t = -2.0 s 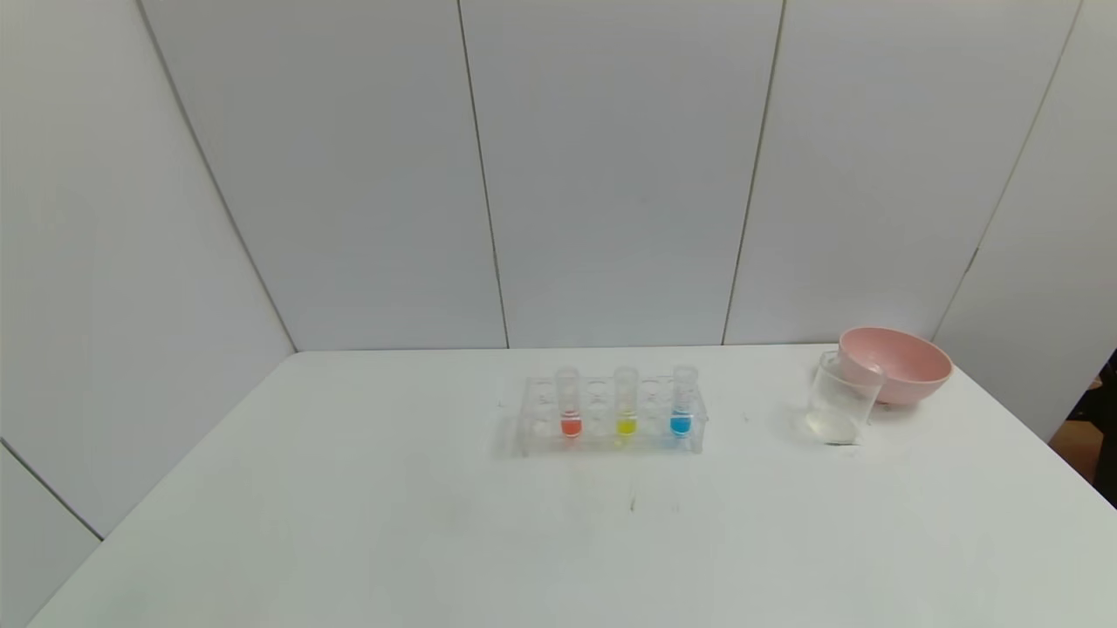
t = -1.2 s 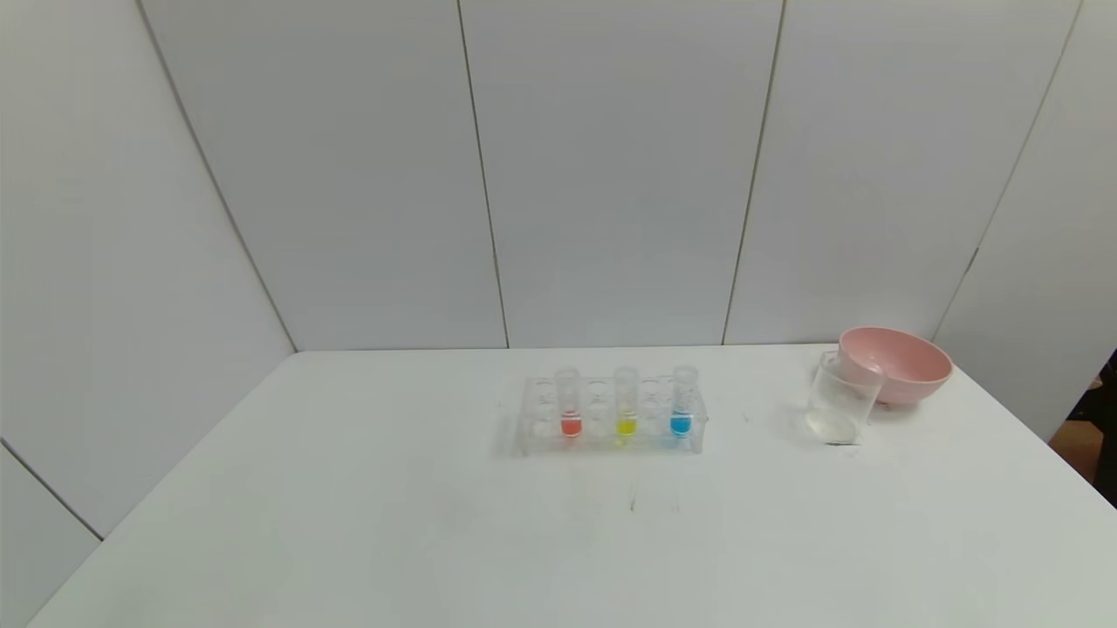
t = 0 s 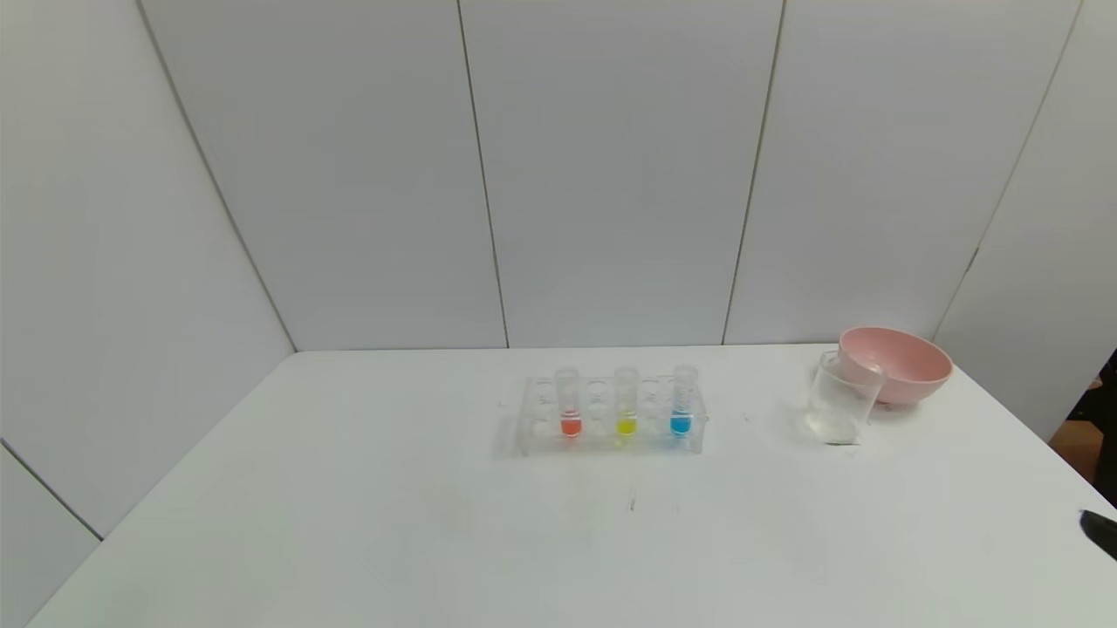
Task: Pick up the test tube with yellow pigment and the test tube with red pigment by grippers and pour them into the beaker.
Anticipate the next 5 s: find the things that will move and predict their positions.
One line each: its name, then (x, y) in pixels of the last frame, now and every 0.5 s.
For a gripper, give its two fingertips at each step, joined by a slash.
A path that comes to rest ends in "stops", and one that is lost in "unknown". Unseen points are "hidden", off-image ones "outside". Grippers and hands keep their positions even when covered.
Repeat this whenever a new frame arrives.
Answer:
robot's right gripper: (1105, 519)/outside (977, 509)/(1069, 468) (848, 494)/(953, 455) (675, 499)/(786, 465) (560, 460)/(664, 444) (535, 427)/(624, 417) (520, 401)/(598, 391) (527, 395)/(598, 386) (528, 394)/(598, 385) (537, 386)/(606, 378) (550, 382)/(604, 377)

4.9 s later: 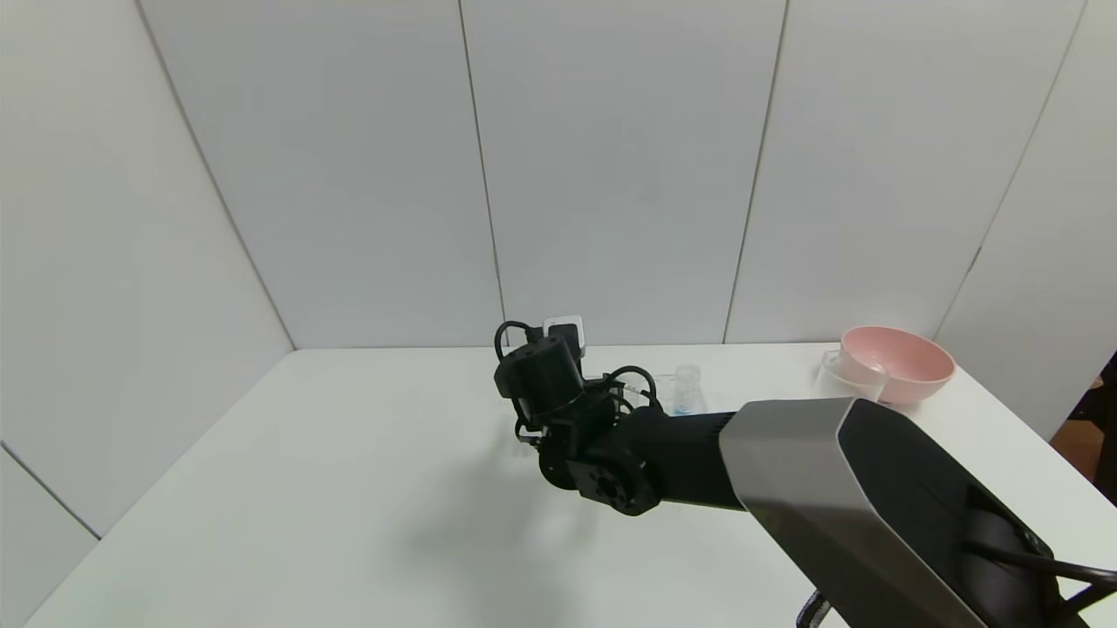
test tube with red pigment: hidden hidden hidden hidden hidden (616, 362) (738, 368) (860, 374) (942, 372) (932, 351) (958, 343)
robot's right gripper: (546, 382)/(607, 377) (562, 381)/(582, 379) (561, 382)/(580, 380) (568, 364)/(588, 360) (574, 331)/(596, 327) (589, 355)/(612, 348) (749, 387)/(768, 375) (899, 378)/(911, 362) (919, 369)/(929, 351) (894, 346)/(903, 330) (940, 337)/(946, 320)

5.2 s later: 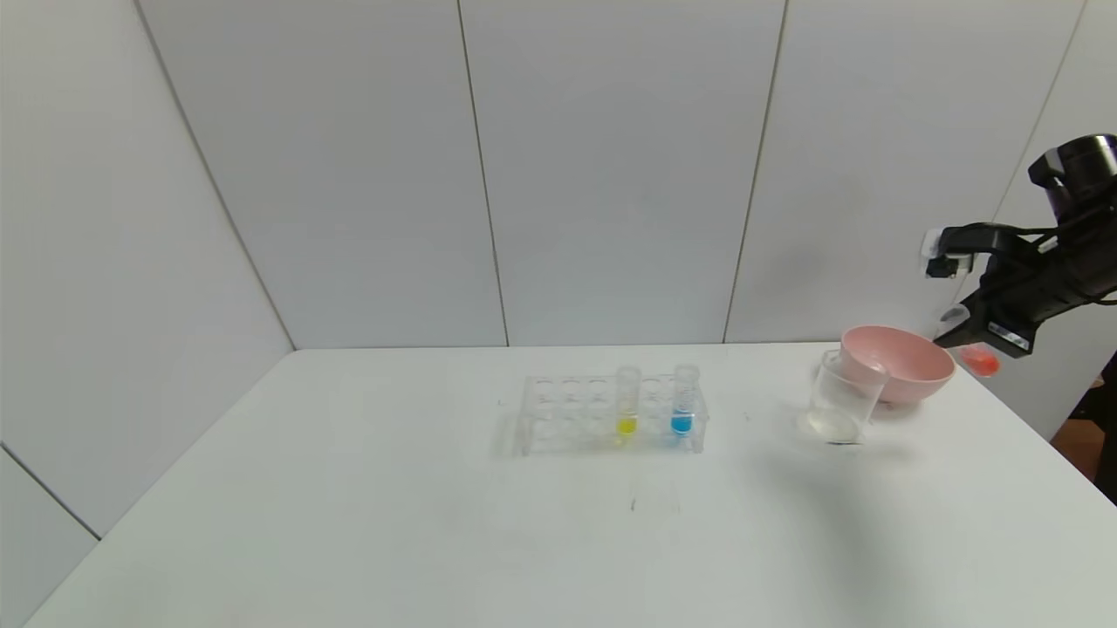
test tube with red pigment: (969, 340) (961, 337) (944, 340) (937, 339) (930, 337) (927, 335) (928, 331) (928, 327) (931, 320) (933, 309) (937, 301)
robot's right gripper: (939, 342)/(945, 325) (930, 338)/(935, 321) (913, 344)/(916, 326) (909, 350)/(911, 332) (898, 349)/(899, 330) (904, 338)/(903, 319) (906, 336)/(904, 317) (904, 335)/(900, 316) (912, 331)/(906, 312) (926, 322)/(916, 303) (928, 315)/(919, 296)

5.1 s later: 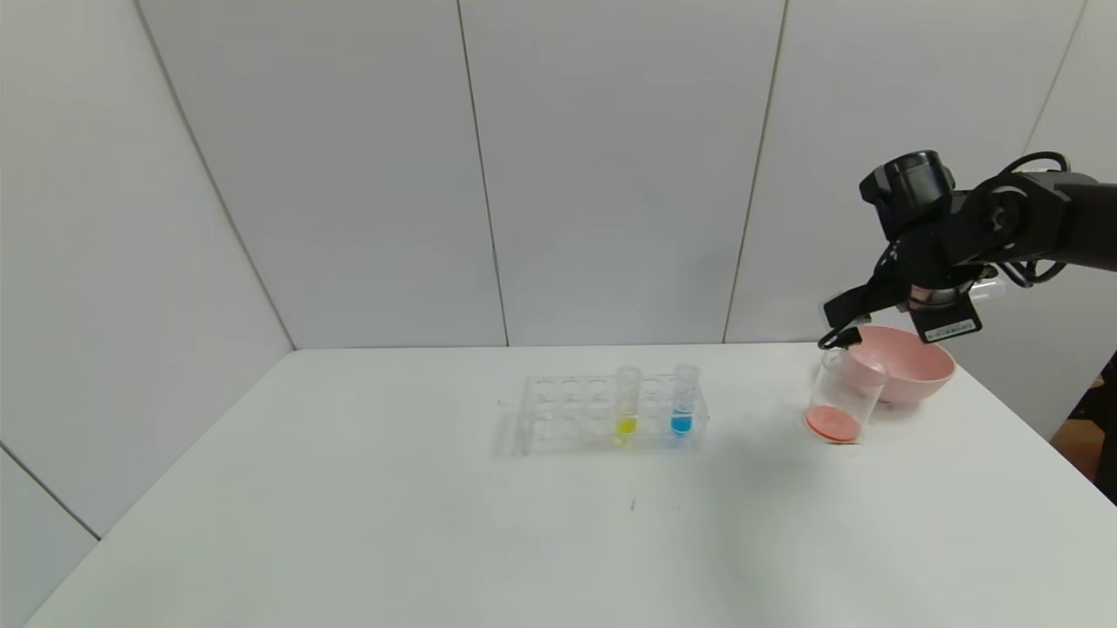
test tube with red pigment: (937, 300) (926, 307) (914, 315) (925, 307) (939, 297) (944, 297) (940, 308) (936, 319) (924, 336) (906, 357) (895, 370)
robot's right gripper: (927, 315)/(919, 296) (890, 325)/(888, 305) (876, 321)/(881, 304) (908, 298)/(918, 284) (917, 266)/(932, 259) (942, 263)/(959, 261) (936, 282)/(953, 281) (927, 303)/(944, 302) (916, 305)/(947, 304) (906, 305)/(955, 301) (900, 297)/(956, 292)

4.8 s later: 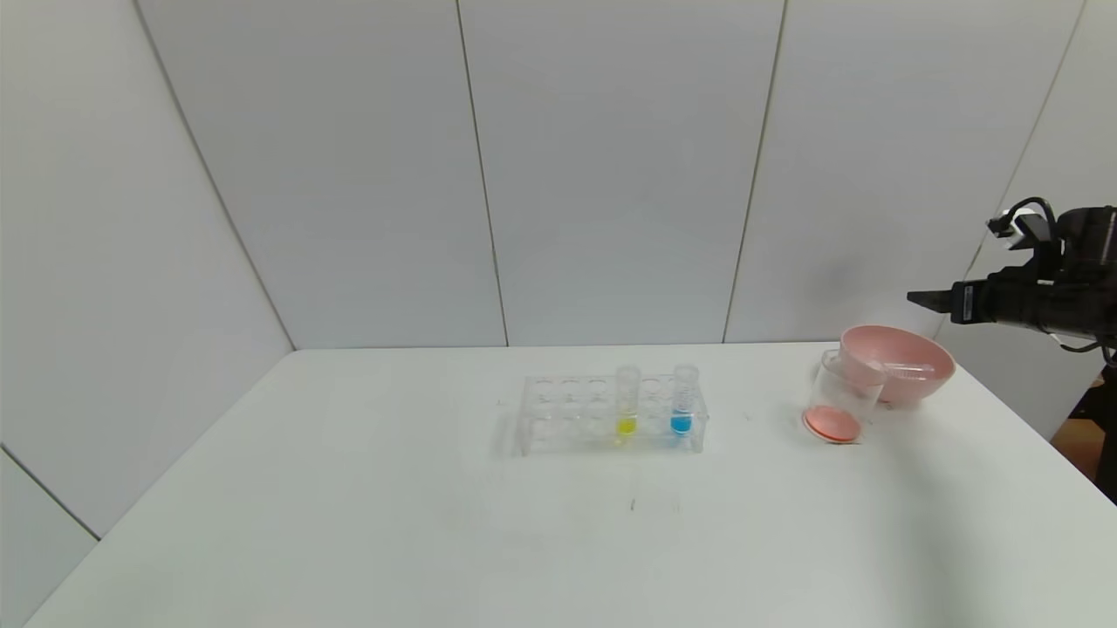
robot's right gripper: (907, 297)/(962, 292) (885, 296)/(945, 290) (845, 330)/(910, 321) (773, 369)/(853, 355) (681, 413)/(771, 397) (617, 425)/(705, 416) (584, 410)/(664, 405) (582, 397)/(655, 393) stops

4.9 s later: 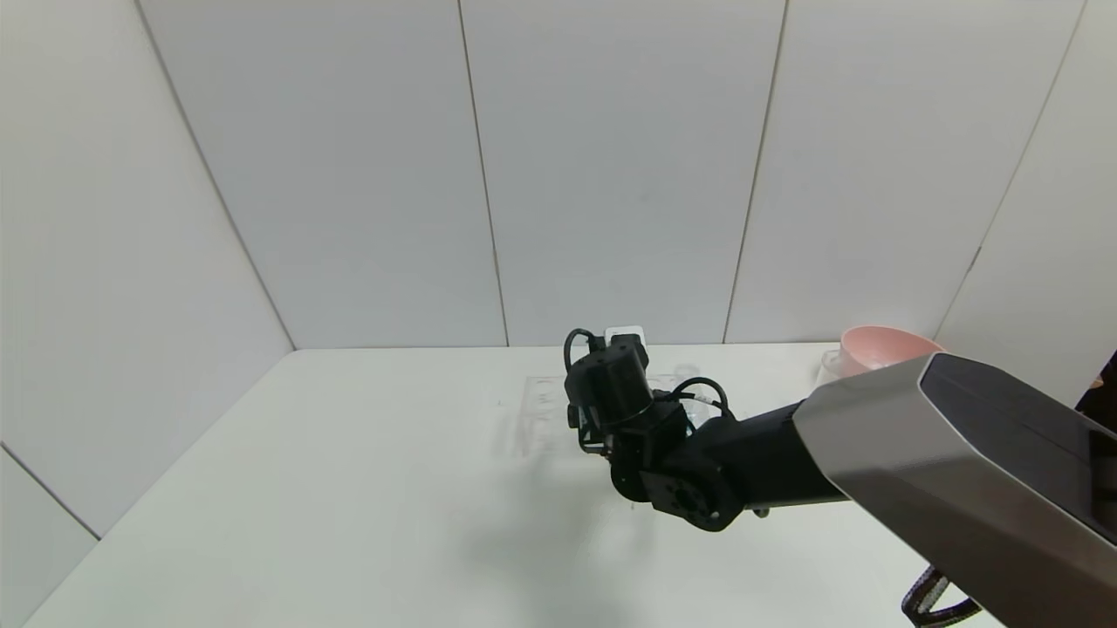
test tube with yellow pigment: hidden hidden hidden hidden hidden hidden (649, 387) (728, 393) (823, 388) (886, 369) (950, 350)
robot's right gripper: (585, 397)/(656, 392) (588, 396)/(659, 391) (603, 393)/(644, 391) (620, 392)/(639, 391) (624, 380)/(643, 379) (629, 343)/(651, 342) (632, 354)/(653, 352) (704, 387)/(723, 379) (850, 378)/(866, 370) (926, 371)/(939, 361) (943, 342)/(953, 331)

